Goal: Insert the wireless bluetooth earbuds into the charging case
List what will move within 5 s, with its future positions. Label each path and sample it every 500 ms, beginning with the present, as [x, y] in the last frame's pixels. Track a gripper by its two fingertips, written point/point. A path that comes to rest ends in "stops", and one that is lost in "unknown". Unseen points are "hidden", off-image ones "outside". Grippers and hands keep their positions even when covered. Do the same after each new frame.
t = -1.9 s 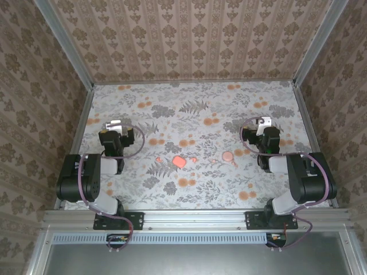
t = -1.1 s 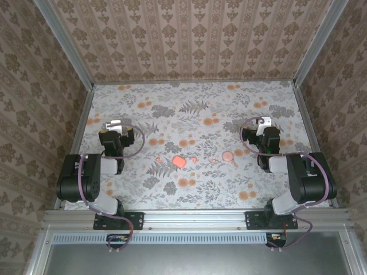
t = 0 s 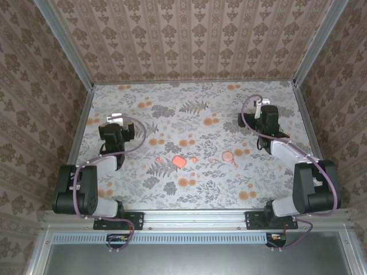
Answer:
round pink charging case: [228, 156] [228, 156] [228, 156] [228, 156] [228, 156] [228, 156] [228, 155] [215, 153] [201, 152] [191, 150] [186, 148]
robot's left gripper: [107, 126]/[127, 124] [131, 126]/[148, 127] [148, 145]/[164, 148] [149, 150]/[165, 152] [149, 151]/[165, 154] [149, 151]/[165, 154] [151, 152]/[166, 154] [156, 139]/[169, 140] [166, 133]/[175, 136] [177, 139]/[184, 142] [182, 145]/[188, 148]
robot's right gripper: [243, 115]/[263, 114] [230, 135]/[251, 135] [226, 154]/[244, 155] [224, 156]/[239, 157] [222, 156]/[236, 156] [223, 157]/[234, 157] [223, 155]/[232, 155] [220, 141]/[229, 139] [202, 149]/[207, 140] [187, 154]/[189, 144] [185, 149]/[188, 139]

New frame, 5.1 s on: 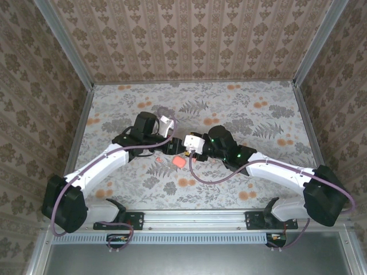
round pink charging case: [185, 148] [185, 148] [183, 147] [186, 152] [188, 155] [189, 155] [191, 155] [191, 154] [188, 152] stops
robot's left gripper: [182, 145]/[188, 147] [184, 144]/[187, 145] [181, 149]/[183, 151] [186, 154]/[187, 156] [187, 157]/[187, 160] [187, 157]/[187, 161] [186, 153]/[187, 163] [186, 151]/[188, 163] [187, 151]/[188, 162] [187, 153]/[188, 161] [187, 153]/[188, 159]
robot's right gripper: [185, 148]/[187, 139] [184, 149]/[186, 138] [191, 149]/[196, 134] [197, 157]/[198, 144] [191, 159]/[190, 147] [190, 159]/[189, 152] [189, 157]/[188, 154] [193, 151]/[193, 148] [190, 153]/[190, 149] stops

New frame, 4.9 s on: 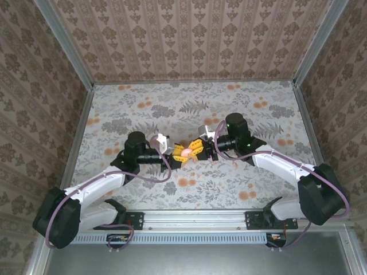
round pink charging case: [187, 152] [186, 152] [186, 152] [186, 151] [186, 150] [183, 148] [180, 147] [177, 146] [174, 146] stops
robot's left gripper: [187, 153]/[188, 160] [187, 153]/[187, 157] [186, 154]/[187, 157] [186, 154]/[186, 157] [186, 154]/[186, 157] [181, 152]/[183, 155] [178, 149]/[180, 152] [176, 149]/[178, 152] [174, 148]/[175, 151] stops
robot's right gripper: [189, 154]/[188, 150] [189, 154]/[188, 150] [188, 154]/[187, 146] [188, 145]/[189, 138] [189, 142]/[190, 134] [194, 139]/[196, 132] [208, 146]/[215, 144] [206, 166]/[213, 166] [203, 167]/[210, 168] [207, 166]/[214, 166] [208, 161]/[215, 162]

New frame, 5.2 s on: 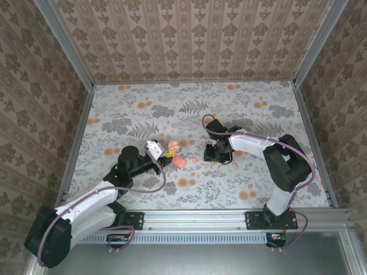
round pink charging case: [173, 147] [173, 146] [173, 146] [173, 146] [173, 146] [173, 147] [173, 147] [173, 148] [173, 147] [175, 145] [179, 142]
pale pink earbud: [213, 161] [212, 160] [208, 159] [206, 158] [205, 158] [205, 158] [205, 158] [205, 158] [205, 158] hidden hidden
robot's right gripper: [208, 160]/[214, 161] [207, 159]/[213, 159] [204, 156]/[210, 157] [202, 150]/[208, 151] [203, 149]/[210, 147] [202, 156]/[209, 154] [202, 157]/[208, 156] [203, 158]/[208, 156] [204, 157]/[207, 156] [207, 151]/[210, 151] [202, 140]/[204, 141]

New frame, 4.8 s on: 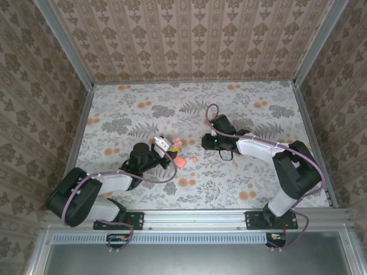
round pink charging case: [177, 143] [182, 139] [185, 136] [184, 135] stops
robot's left gripper: [176, 146]/[178, 148] [181, 143]/[183, 145] [185, 139]/[187, 141] [186, 139]/[188, 141] [186, 136]/[187, 138] stops
robot's right gripper: [204, 143]/[206, 143] [199, 134]/[201, 134] [194, 127]/[196, 127] [188, 128]/[190, 128] [185, 130]/[187, 129] stops

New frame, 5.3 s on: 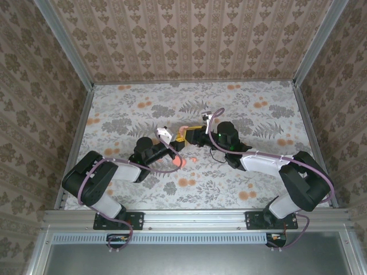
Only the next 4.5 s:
round pink charging case: [184, 132] [185, 132] [185, 131] [186, 132] [187, 132] [188, 132] [189, 134] [190, 136] stops
pale pink earbud: [185, 132] [186, 132] [187, 132] [188, 133] [189, 133] [190, 133] [191, 135] [192, 137] stops
robot's left gripper: [185, 135]/[187, 137] [185, 135]/[187, 138] [186, 135]/[188, 137] [187, 135]/[189, 137] [187, 136]/[189, 138] [188, 136]/[190, 139] [189, 138]/[191, 140] [190, 139]/[191, 141] [192, 141]/[193, 144] [192, 141]/[193, 144]
robot's right gripper: [184, 131]/[189, 129] [184, 131]/[190, 129] [186, 130]/[193, 127] [193, 132]/[201, 124] [204, 146]/[208, 134] [204, 147]/[206, 136] [204, 147]/[206, 136] [202, 145]/[203, 134] [198, 144]/[198, 136] [194, 144]/[194, 136]

